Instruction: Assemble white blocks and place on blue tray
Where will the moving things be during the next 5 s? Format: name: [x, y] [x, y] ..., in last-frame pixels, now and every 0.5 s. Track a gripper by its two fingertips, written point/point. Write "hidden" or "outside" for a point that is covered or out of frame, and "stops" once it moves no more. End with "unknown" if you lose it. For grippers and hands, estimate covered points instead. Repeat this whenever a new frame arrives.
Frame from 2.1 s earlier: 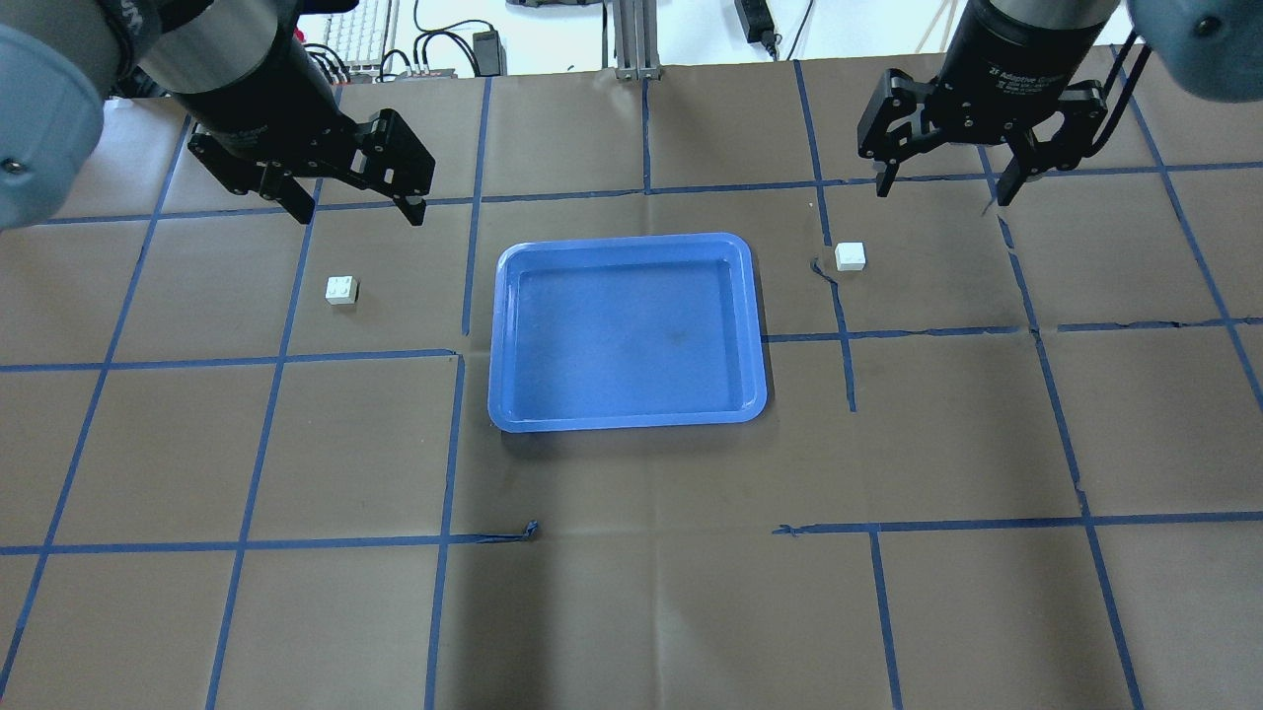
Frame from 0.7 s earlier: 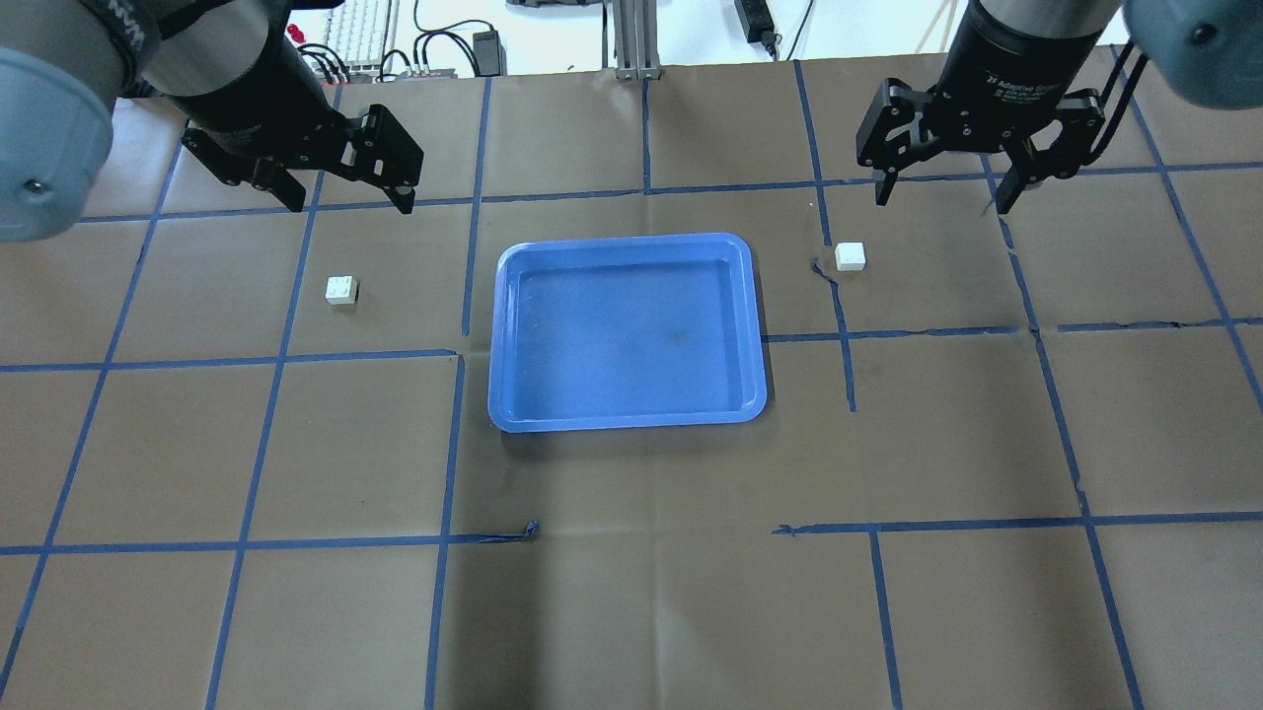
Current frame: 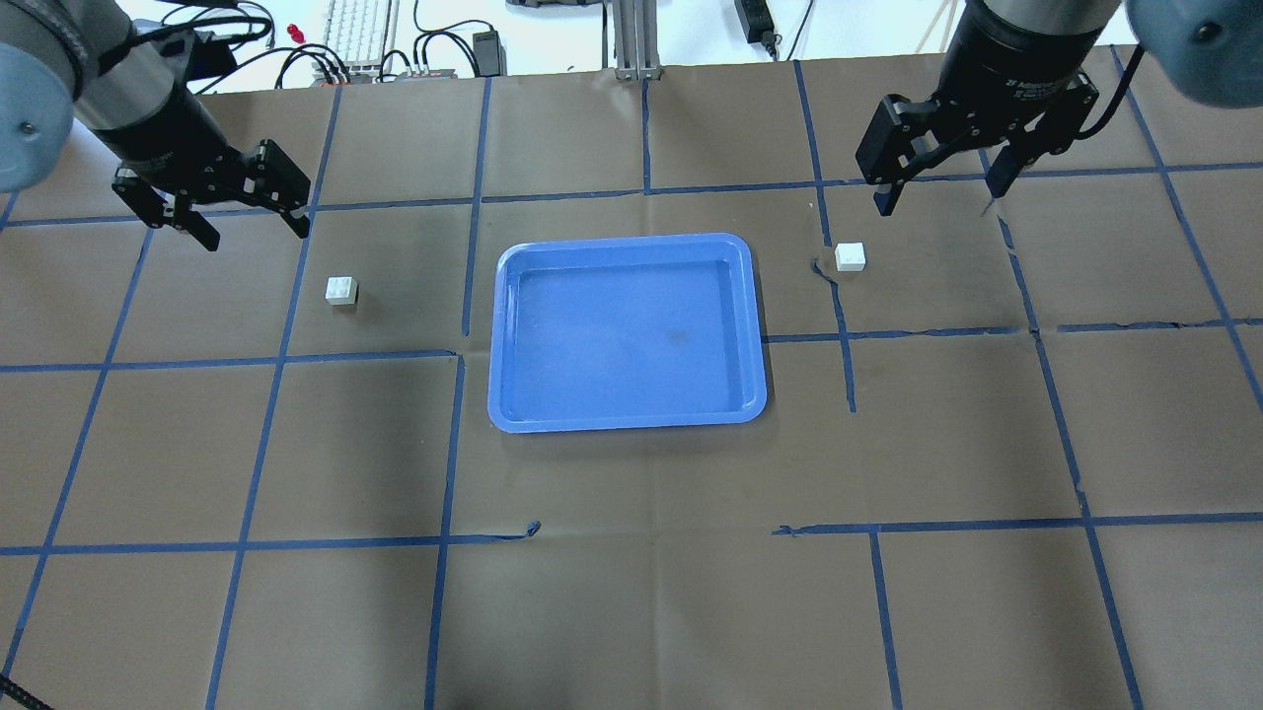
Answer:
white block: [341, 292] [341, 292] [341, 292] [345, 290] [357, 281] [369, 272] [474, 290] [561, 318] [605, 338] [611, 341] [616, 343]
robot's left gripper: [221, 242]/[304, 230] [273, 261]/[343, 251] [305, 291]/[368, 283] [310, 302]/[370, 298] [329, 298]/[354, 296] [350, 279]/[374, 281] [485, 288]/[503, 303] [564, 314]/[570, 337] [601, 332]/[602, 356] [613, 337]/[615, 361] [610, 309]/[615, 365]
robot's right gripper: [885, 209]/[986, 191] [897, 227]/[968, 177] [921, 212]/[949, 143] [940, 208]/[939, 137] [947, 229]/[933, 162] [922, 249]/[905, 184] [878, 263]/[864, 203] [861, 275]/[850, 218] [860, 287]/[849, 231] [857, 284]/[848, 238] [852, 270]/[848, 246]

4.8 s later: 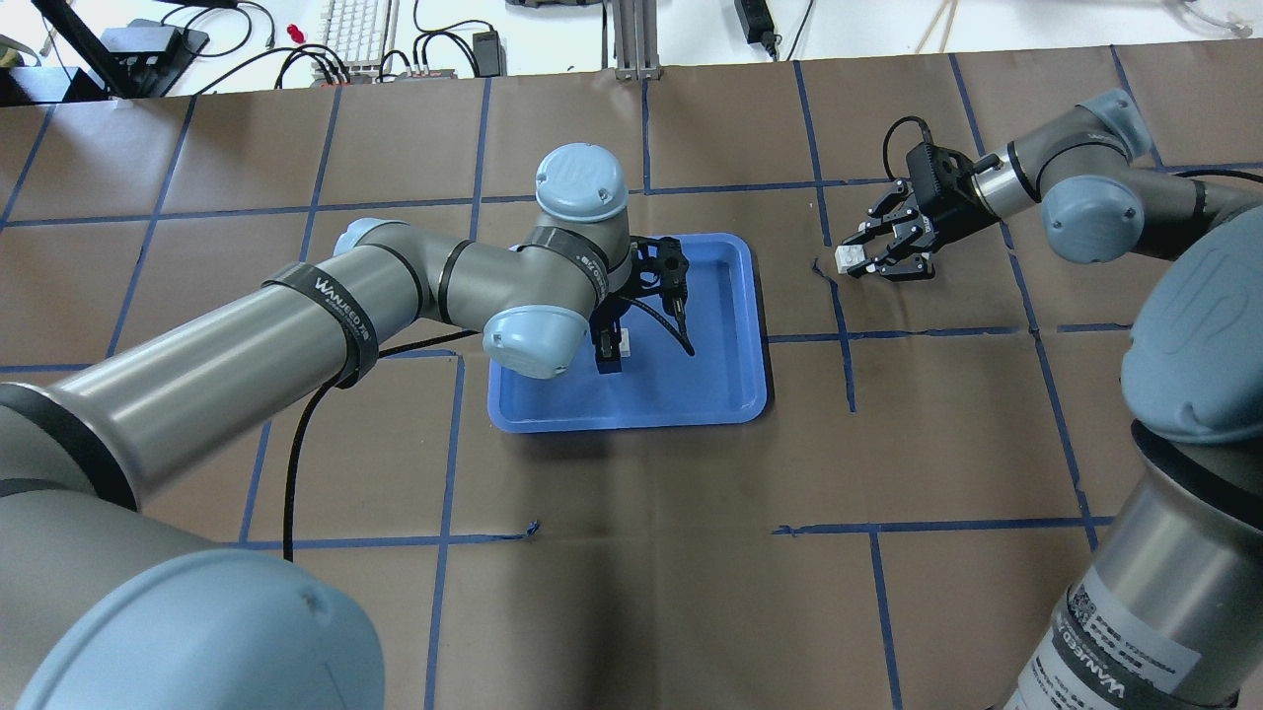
white block: [849, 256] [841, 248] [833, 241] [808, 239] [732, 263] [677, 298] [652, 324] [641, 336] stops
robot's left gripper: [612, 324]/[616, 367] [595, 288]/[604, 354] [509, 255]/[561, 315] [392, 264]/[482, 286] [290, 272]/[395, 274] [281, 265]/[387, 266] stops
robot's right gripper: [852, 272]/[848, 246] [853, 263]/[850, 241] [858, 238]/[855, 216] [811, 251]/[809, 228] [727, 273]/[729, 249] [671, 313]/[673, 289] [650, 337]/[652, 313] [641, 347]/[642, 323] stops

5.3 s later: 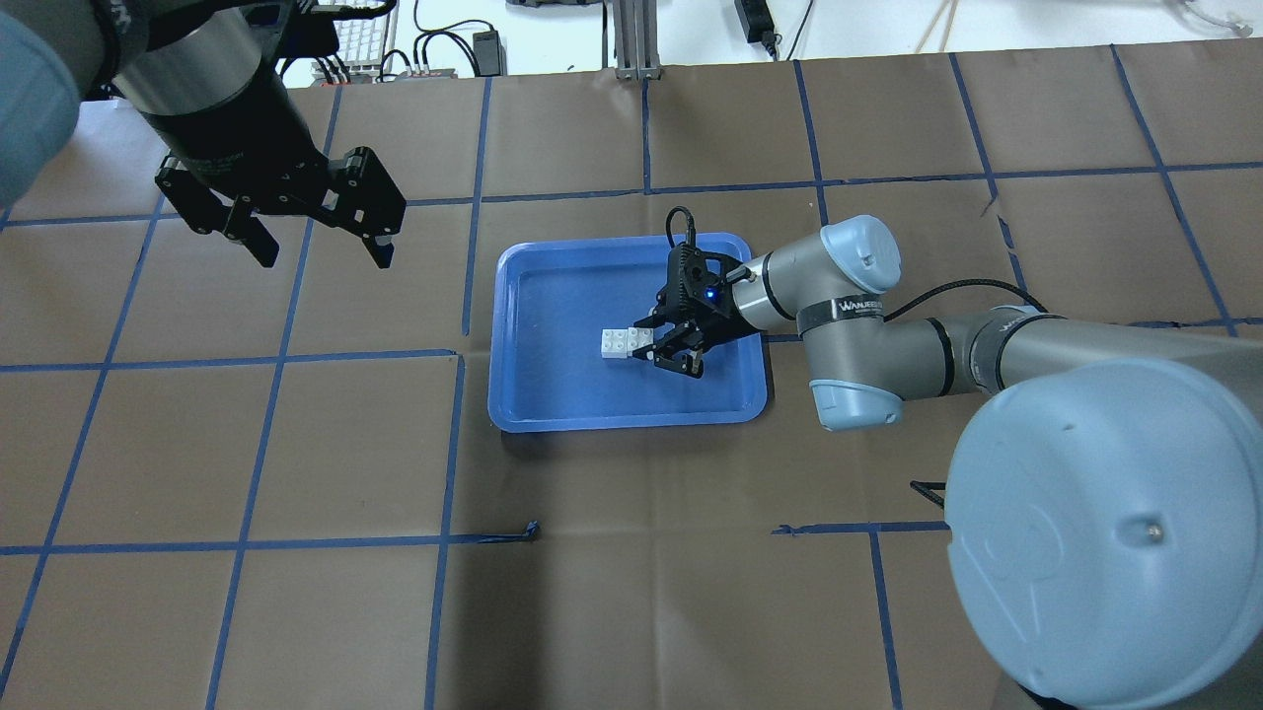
robot's right gripper: [639, 353]/[641, 329] [639, 353]/[640, 329] [638, 354]/[640, 329] [638, 357]/[640, 326] [638, 357]/[640, 326] [642, 348]/[655, 291] [671, 317]/[690, 262] [742, 286]/[777, 238] [840, 247]/[903, 210] [894, 210]/[991, 189] [890, 204]/[994, 198]

